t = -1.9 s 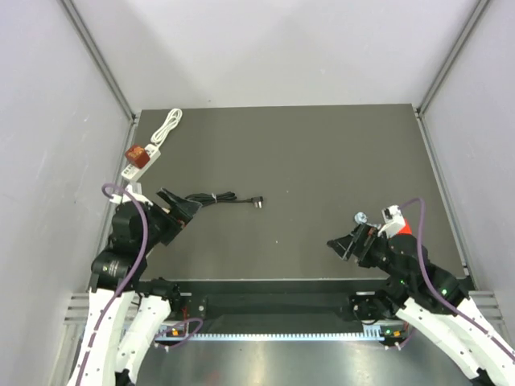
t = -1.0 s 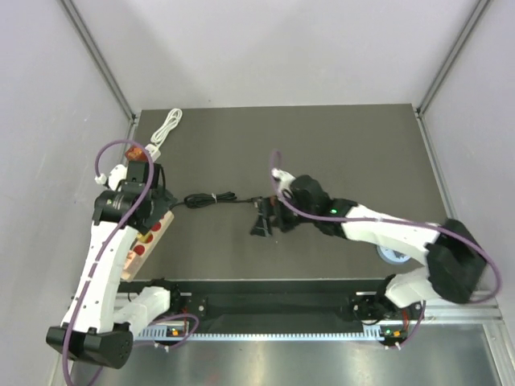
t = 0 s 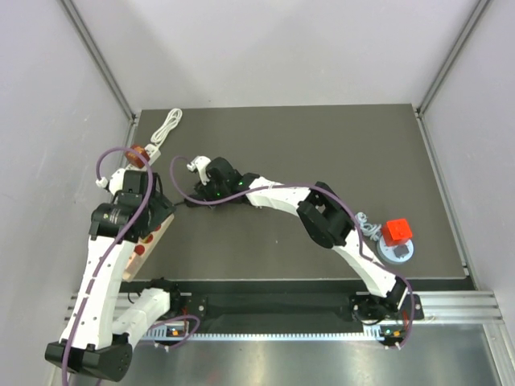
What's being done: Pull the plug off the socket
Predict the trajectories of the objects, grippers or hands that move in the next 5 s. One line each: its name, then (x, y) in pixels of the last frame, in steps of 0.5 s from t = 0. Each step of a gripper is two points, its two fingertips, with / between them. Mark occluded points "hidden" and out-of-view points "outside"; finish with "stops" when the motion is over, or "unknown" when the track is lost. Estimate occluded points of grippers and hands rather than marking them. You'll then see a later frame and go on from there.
beige power strip with red sockets: (148, 244) (175, 234) (194, 228) stops
yellow cube plug: (143, 236) (173, 224) (194, 217) stops
pink cube plug: (129, 259) (150, 238) (166, 224) stops
robot's left gripper: (151, 225)/(168, 210) (159, 222)/(174, 208) (168, 215)/(182, 204) (153, 217)/(153, 217) (157, 225)/(157, 225) (158, 224)/(158, 224) (158, 222)/(158, 222) (159, 220)/(159, 220) (159, 219)/(159, 219) (168, 229)/(168, 229) (160, 232)/(160, 232)
robot's right gripper: (205, 203)/(211, 196) (246, 209)/(247, 208) (276, 228)/(290, 216) (228, 208)/(243, 186) (200, 234)/(204, 212) (192, 224)/(195, 209) (190, 223)/(190, 214) stops

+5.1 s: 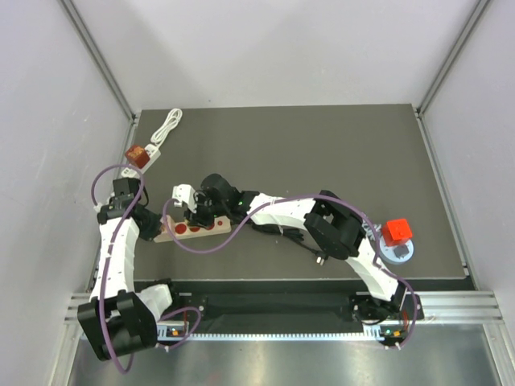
yellow cube plug: (192, 220) hidden hidden hidden (196, 228) stops
robot's left gripper: (159, 232)/(159, 232) (161, 233)/(161, 233) (164, 246)/(164, 246) (157, 224)/(161, 219) (174, 225)/(185, 213) (190, 229)/(203, 215) (190, 233)/(200, 219) (192, 234)/(199, 224) (187, 234)/(194, 226) stops
robot's right gripper: (187, 224)/(188, 218) (188, 225)/(188, 218) (188, 227)/(188, 220) (188, 231)/(190, 225) (193, 238)/(204, 213) (221, 241)/(229, 216) (215, 250)/(220, 226) (207, 248)/(213, 225) (208, 228)/(218, 213) (204, 240)/(212, 233) (202, 241)/(205, 240)

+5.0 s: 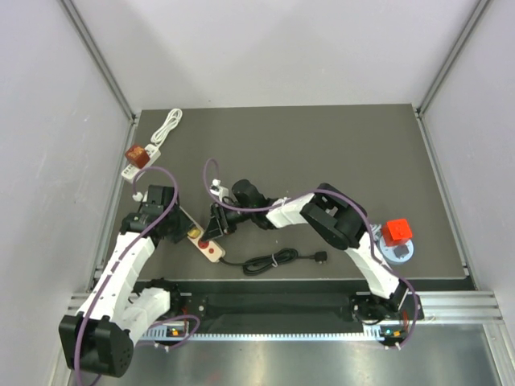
pink cube plug: hidden (179, 205) (179, 203) (179, 203) hidden hidden hidden hidden (176, 203) (172, 199) (170, 198)
robot's left gripper: (188, 233)/(194, 227) (191, 231)/(197, 226) (189, 230)/(195, 225) (188, 229)/(194, 225) (187, 225)/(204, 213) (183, 227)/(200, 215) (192, 233)/(199, 227) (192, 233)/(198, 227) (191, 233)/(197, 228) (190, 229)/(195, 224) (188, 228)/(194, 222)

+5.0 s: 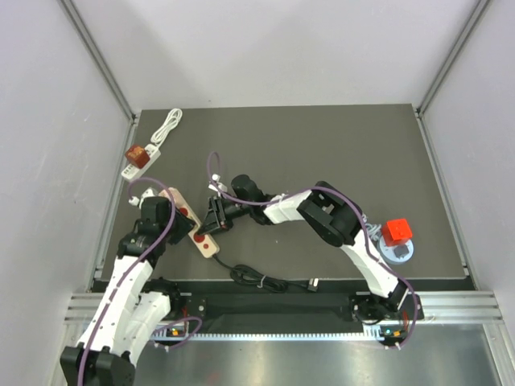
beige power strip with red sockets: (192, 228) (189, 220) (198, 214) (202, 212) (202, 212) (202, 212) (202, 212) (202, 212) (202, 212) (202, 212) (199, 218)
yellow cube plug: hidden (188, 217) (188, 193) (199, 188) (241, 186) (270, 182) hidden (276, 191) hidden hidden hidden
pink cube plug: (170, 198) hidden hidden hidden (186, 186) (186, 186) (186, 186) (186, 186) (186, 186) (186, 186) (184, 193)
robot's left gripper: (188, 228)/(194, 222) (186, 219)/(192, 214) (190, 197)/(195, 192) (194, 193)/(200, 189) (242, 198)/(249, 196) (271, 185)/(277, 184) (258, 177)/(282, 174) (176, 176)/(202, 164) (169, 193)/(193, 180) (176, 200)/(198, 189) (179, 202)/(195, 194)
robot's right gripper: (199, 234)/(203, 235) (197, 227)/(202, 226) (208, 223)/(212, 224) (218, 199)/(233, 199) (289, 173)/(314, 172) (313, 204)/(338, 206) (311, 207)/(335, 209) (255, 207)/(277, 203) (232, 218)/(254, 211) (223, 216)/(244, 210) (204, 214)/(222, 211)

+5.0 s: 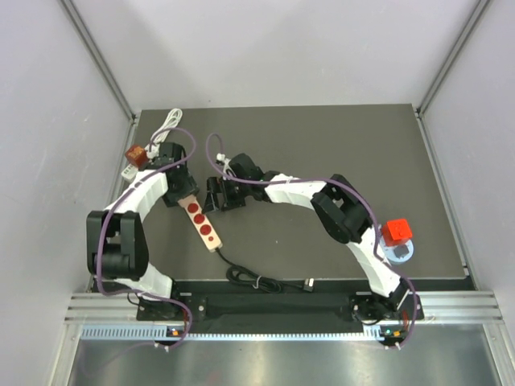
beige power strip with red sockets: (199, 219) (197, 220) (195, 217) (193, 216) (193, 217) (194, 218) (197, 214) (194, 209) stops
pink cube plug: (184, 193) (183, 193) (180, 192) (178, 189) (177, 187) (177, 184) (174, 158) (175, 159) (188, 162) (212, 167) (236, 172)
robot's left gripper: (179, 203)/(194, 195) (176, 203)/(191, 193) (175, 201)/(191, 192) (166, 200)/(181, 189) (172, 200)/(186, 189) (170, 200)/(184, 189) (167, 173)/(182, 161) (167, 173)/(182, 162) (172, 174)/(188, 163) (220, 182)/(235, 178) (236, 181)/(251, 179)
robot's right gripper: (202, 214)/(220, 211) (192, 212)/(201, 212) (188, 210)/(191, 211) (181, 208)/(185, 209) (186, 210)/(190, 211) (186, 210)/(189, 212) (190, 207)/(195, 208) (181, 203)/(186, 204) (196, 185)/(212, 187) (277, 167)/(298, 170) (314, 212)/(336, 216)

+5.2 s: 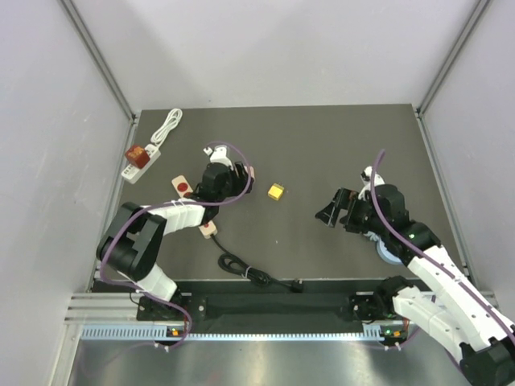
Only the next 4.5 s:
pink cube plug: (246, 175) (244, 190) (241, 206) hidden (240, 203) (240, 203) (241, 203) (240, 203) hidden (241, 209)
round light blue socket: (395, 249) (395, 249) (395, 249) (395, 249) (395, 249) (393, 248) (353, 236) (328, 229) stops
bright red cube plug: hidden hidden (397, 232) (397, 232) (397, 232) (394, 230) (353, 220) (325, 213) (321, 212) (321, 212)
robot's left gripper: (238, 181)/(252, 179) (234, 185)/(256, 183) (270, 179)/(285, 180) (354, 223)/(370, 235) (366, 226)/(379, 235) (371, 227)/(372, 228) (327, 216)/(329, 217) (294, 215)/(304, 219) (291, 206)/(308, 211) (302, 209)/(327, 202)
robot's right gripper: (317, 214)/(340, 219) (318, 220)/(340, 225) (345, 202)/(372, 213) (394, 189)/(430, 204) (400, 198)/(437, 211) (392, 205)/(428, 216) (364, 213)/(397, 220) (339, 223)/(368, 226) (337, 228)/(364, 235) (349, 222)/(374, 236)

